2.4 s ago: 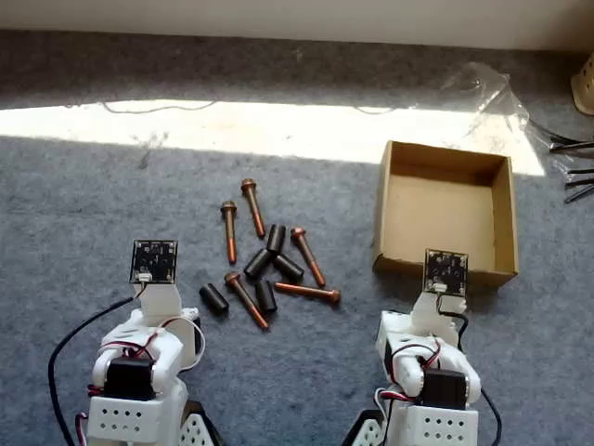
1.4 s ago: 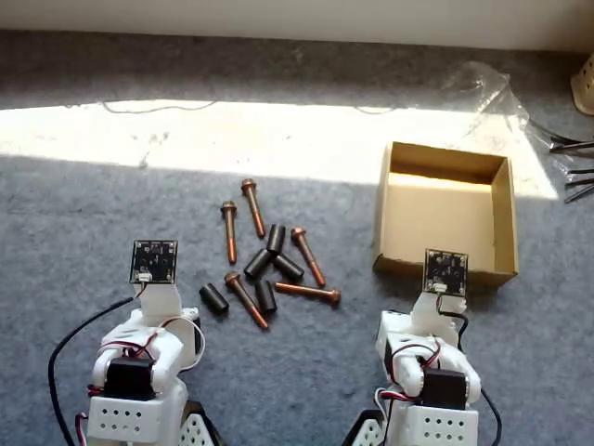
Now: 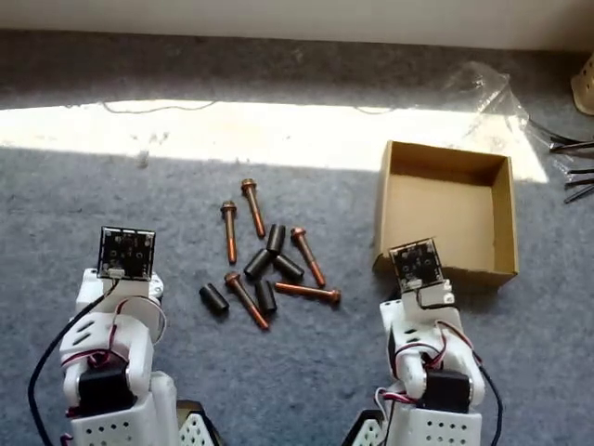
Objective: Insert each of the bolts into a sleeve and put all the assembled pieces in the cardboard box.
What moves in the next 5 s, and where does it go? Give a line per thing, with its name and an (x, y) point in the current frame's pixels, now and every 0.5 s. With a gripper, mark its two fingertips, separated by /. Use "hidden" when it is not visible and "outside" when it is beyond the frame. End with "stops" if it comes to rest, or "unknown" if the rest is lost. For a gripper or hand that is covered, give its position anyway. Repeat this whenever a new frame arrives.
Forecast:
left gripper: (130, 290)/(137, 291) (119, 272)/(126, 273) (125, 272)/(132, 273) (143, 284)/(150, 285) (154, 297)/(161, 298) (155, 302)/(162, 303) stops
right gripper: (401, 295)/(408, 293) (414, 285)/(421, 283) (387, 274)/(396, 271) (336, 262)/(346, 257) (283, 270)/(302, 257) (270, 275)/(296, 257) (270, 277)/(298, 257) (271, 279)/(298, 258) (274, 281)/(299, 260) (278, 284)/(300, 261) (279, 284)/(301, 261)

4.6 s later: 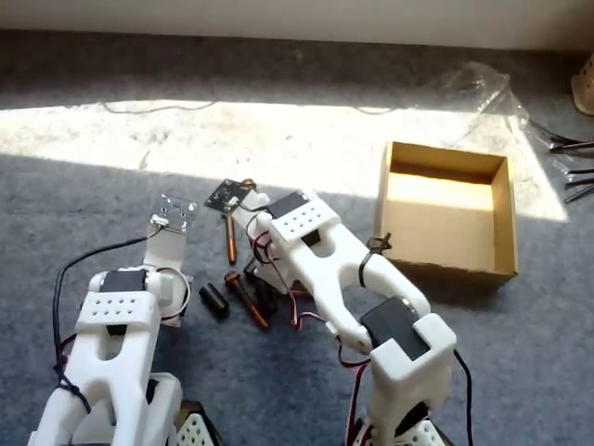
black sleeve: hidden hidden hidden hidden hidden hidden (294, 262) hidden hidden (356, 245) (355, 261)
left gripper: (156, 304)/(163, 305) (156, 304)/(163, 305) (148, 303)/(155, 304) (144, 303)/(152, 304) (141, 303)/(149, 304) (140, 302)/(148, 303) (140, 301)/(148, 302) (140, 301)/(148, 302) (150, 278)/(158, 279) (181, 238)/(190, 240) (201, 216)/(217, 219)
right gripper: (279, 284)/(301, 261) (279, 284)/(301, 261) (279, 286)/(299, 263) (280, 286)/(296, 264) (281, 284)/(294, 265) (282, 281)/(294, 265) (288, 269)/(301, 254) (291, 219)/(306, 208) (312, 225)/(329, 216) (347, 248)/(366, 241) (346, 264)/(365, 258)

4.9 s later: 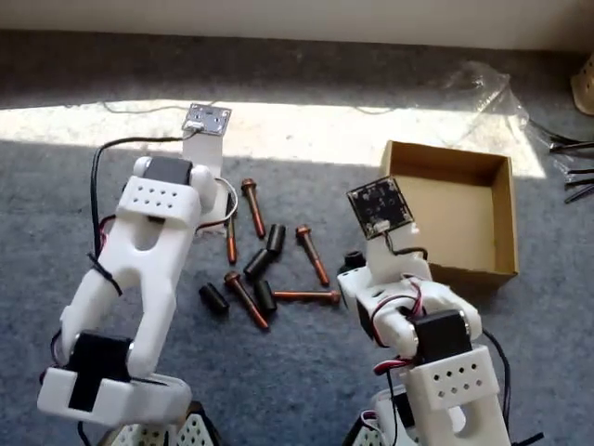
black sleeve: (355, 262) (358, 259) (362, 256) (363, 256) (363, 256) (363, 256) (355, 262) (333, 264) (304, 260) (288, 249) (315, 233)
copper bolt: (230, 230) (230, 230) (230, 230) (230, 230) (230, 230) (232, 230) (217, 217) (202, 211) (188, 211) (176, 222) (174, 227)
left gripper: (200, 216)/(214, 219) (205, 214)/(226, 217) (211, 212)/(238, 215) (215, 217)/(240, 220) (217, 220)/(240, 222) (225, 219)/(238, 221) (213, 204)/(225, 207) (197, 198)/(210, 201) (183, 200)/(197, 203) (171, 210)/(185, 214) (169, 215)/(184, 218)
right gripper: (345, 265)/(364, 258) (349, 261)/(368, 256) (353, 258)/(372, 253) (354, 257)/(373, 253) (354, 257)/(373, 253) (354, 257)/(373, 253) (345, 265)/(364, 259) (323, 268)/(342, 259) (294, 264)/(313, 254) (278, 253)/(297, 241) (301, 233)/(324, 221)

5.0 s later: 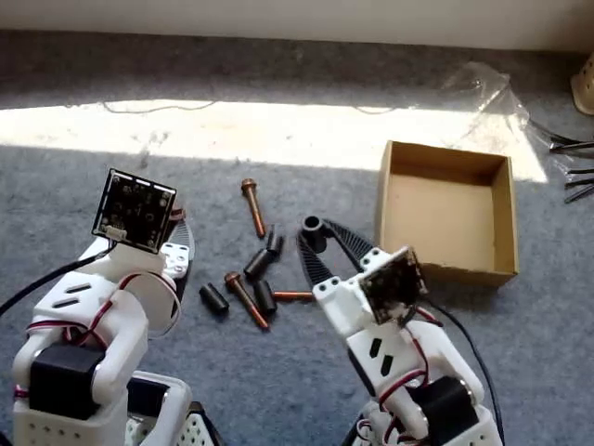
black sleeve: (315, 233) (297, 243) (291, 240) (284, 236) (283, 235) (287, 232) stops
copper bolt: (174, 227) (175, 206) (206, 187) (238, 168) (263, 173) (261, 183) (260, 186) (267, 192) (273, 190) (278, 186) (280, 185)
left gripper: (169, 215)/(184, 218) (169, 194)/(184, 196) (199, 176)/(218, 177) (230, 157)/(251, 159) (256, 162)/(278, 166) (252, 173)/(276, 176) (251, 176)/(277, 178) (260, 181)/(285, 185) (266, 178)/(291, 183) (271, 173)/(295, 178) (274, 172)/(297, 177)
right gripper: (301, 233)/(324, 221) (285, 246)/(308, 234) (279, 242)/(301, 229) (272, 238)/(294, 224) (272, 237)/(292, 223) (276, 235)/(298, 222) stops

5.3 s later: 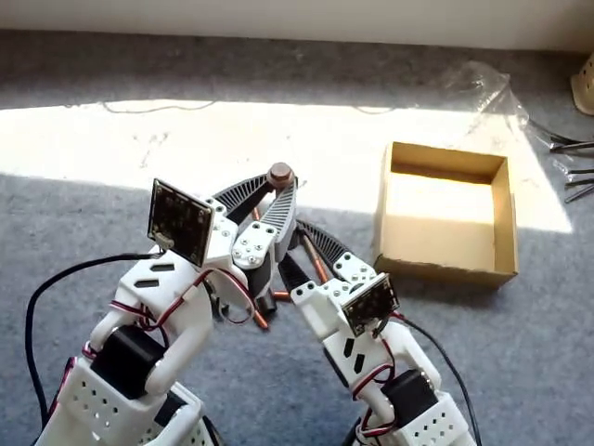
black sleeve: (289, 233) hidden hidden (286, 235) hidden hidden hidden (309, 228) (357, 229) (392, 222) (408, 204)
copper bolt: (278, 187) (288, 197) (285, 203) (280, 214) (282, 221) (286, 226) (287, 233) (309, 226) (357, 226) (392, 221) (407, 206)
left gripper: (272, 174)/(296, 179) (281, 184)/(303, 190) (278, 191)/(301, 197) (272, 202)/(295, 207) (274, 207)/(297, 212) (276, 202)/(303, 211) (266, 189)/(308, 203) (216, 165)/(230, 166) (176, 188)/(186, 189) (147, 205)/(153, 206) (135, 215)/(140, 216)
right gripper: (277, 236)/(299, 222) (280, 236)/(303, 222) (278, 237)/(301, 223) (275, 238)/(297, 224) (276, 237)/(298, 223) (278, 237)/(300, 223) (278, 238)/(301, 224) (296, 224)/(319, 213) (344, 225)/(367, 217) (380, 220)/(403, 216) (398, 207)/(419, 206)

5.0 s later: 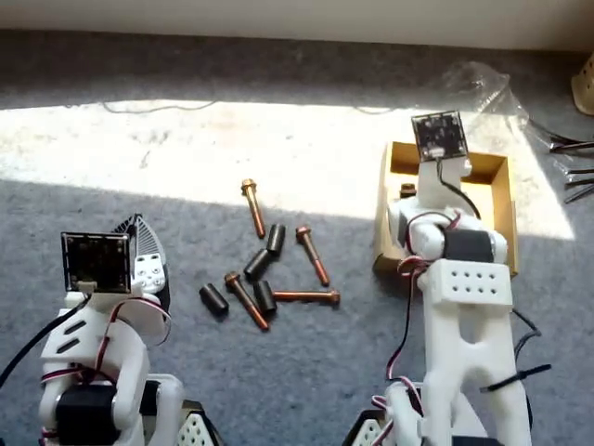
black sleeve: (408, 204) hidden hidden hidden hidden hidden (407, 228) (403, 228) (392, 226) stops
copper bolt: (407, 206) (407, 213) (407, 212) hidden hidden (409, 231) (407, 231) (403, 231) (391, 230) stops
left gripper: (135, 215)/(140, 216) (112, 225)/(119, 226) (113, 227)/(121, 228) (113, 227)/(121, 228) (114, 228)/(121, 228) (115, 232)/(122, 231) (111, 233)/(118, 232) (92, 239)/(98, 238) (45, 265)/(51, 262) (16, 280)/(22, 276) (13, 282)/(19, 278)
right gripper: (398, 207)/(419, 206) (399, 216)/(418, 216) (398, 216)/(419, 216) (397, 217)/(425, 217) (388, 216)/(416, 214) (334, 229)/(359, 220) (275, 267)/(296, 253) (244, 292)/(263, 275) (221, 305)/(238, 285) (214, 296)/(232, 277) (190, 308)/(206, 287)

